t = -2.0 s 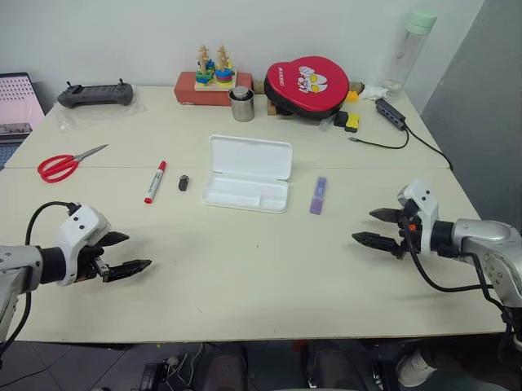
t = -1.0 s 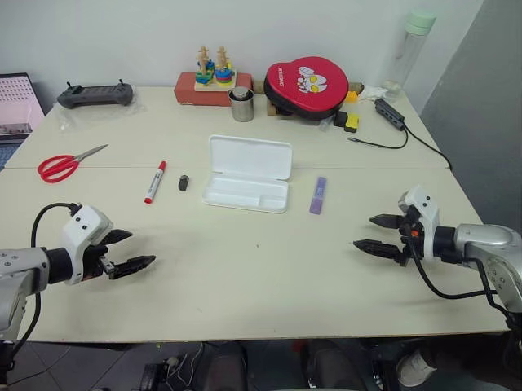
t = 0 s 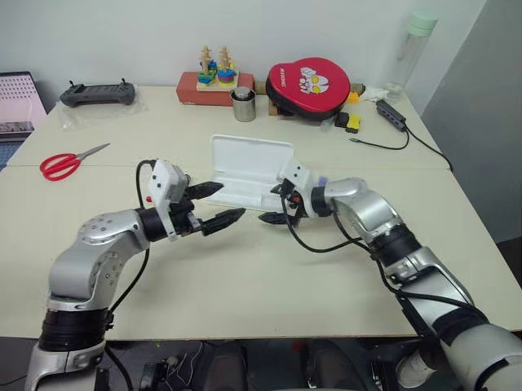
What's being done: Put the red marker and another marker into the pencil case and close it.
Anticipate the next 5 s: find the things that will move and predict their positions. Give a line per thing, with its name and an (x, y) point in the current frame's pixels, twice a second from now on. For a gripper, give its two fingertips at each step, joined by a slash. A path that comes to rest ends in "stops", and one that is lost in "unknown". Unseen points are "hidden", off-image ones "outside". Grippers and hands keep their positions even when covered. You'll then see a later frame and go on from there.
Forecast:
white plastic pencil case: (248, 174) (250, 175) (259, 181) (254, 204) stops
red and white marker: (156, 182) (156, 182) (156, 182) (156, 182) (156, 182) (156, 182) (180, 147) (237, 143) (244, 170) (252, 197) (256, 213)
left gripper: (223, 185)/(245, 209) (224, 173)/(249, 194) (215, 173)/(240, 194) (186, 187)/(210, 209) (128, 191)/(163, 194) (136, 190)/(171, 193) (166, 157)/(184, 162) (222, 147)/(228, 157) (243, 152)/(249, 172) (264, 156)/(270, 187) (290, 158)/(300, 192)
right gripper: (270, 191)/(258, 217) (267, 205)/(263, 216) (269, 214)/(266, 222) (268, 239)/(268, 257) (258, 158)/(245, 194) (261, 136)/(244, 171) (279, 132)/(263, 169) (307, 137)/(293, 174) (321, 150)/(301, 180) (334, 163)/(310, 186) (338, 181)/(315, 197)

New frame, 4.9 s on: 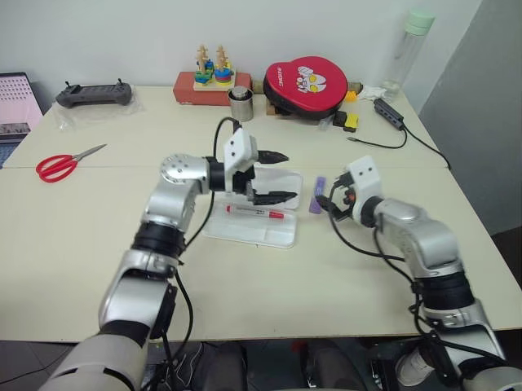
purple highlighter: (318, 195) (322, 194) (337, 189) (303, 153) (251, 213) (235, 228) stops
small black USB drive: hidden hidden hidden hidden (184, 182) (184, 182) (184, 182) (184, 182) (185, 181) (191, 167) (262, 207)
left gripper: (290, 159)/(298, 194) (294, 153)/(311, 185) (296, 148)/(318, 177) (239, 166)/(258, 197) (183, 203)/(202, 233) (174, 208)/(196, 238) (159, 178)/(187, 198) (166, 181)/(199, 188) (177, 181)/(195, 183) (185, 167)/(197, 169) (259, 202)/(265, 210)
right gripper: (338, 178)/(316, 197) (334, 192)/(314, 198) (344, 194)/(332, 195) (313, 156)/(301, 166) (259, 208)/(254, 222) (241, 221)/(239, 237) (235, 184)/(226, 215) (237, 131)/(219, 166) (246, 120)/(224, 155) (256, 121)/(235, 156) (298, 162)/(284, 197)

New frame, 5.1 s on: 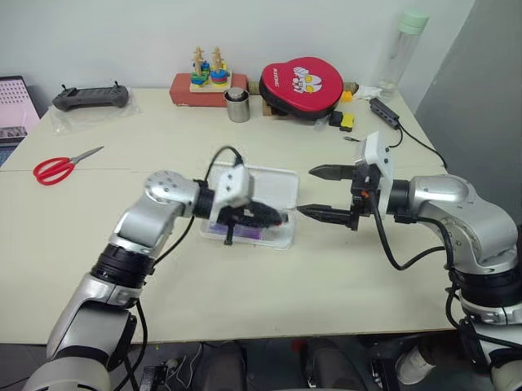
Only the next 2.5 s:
white plastic pencil case: (254, 204) (254, 204) (254, 204) (254, 204) (253, 209) (245, 226)
small black USB drive: (279, 218) (281, 231) (279, 234) (277, 238) (281, 239) hidden
left gripper: (277, 211)/(281, 222) (281, 225)/(283, 236) (282, 214)/(285, 233) (262, 179)/(276, 209) (201, 155)/(227, 176) (196, 164)/(220, 188)
right gripper: (308, 172)/(296, 208) (313, 178)/(299, 213) (313, 167)/(296, 200) (306, 144)/(289, 172) (283, 158)/(274, 173) (268, 211)/(263, 218)

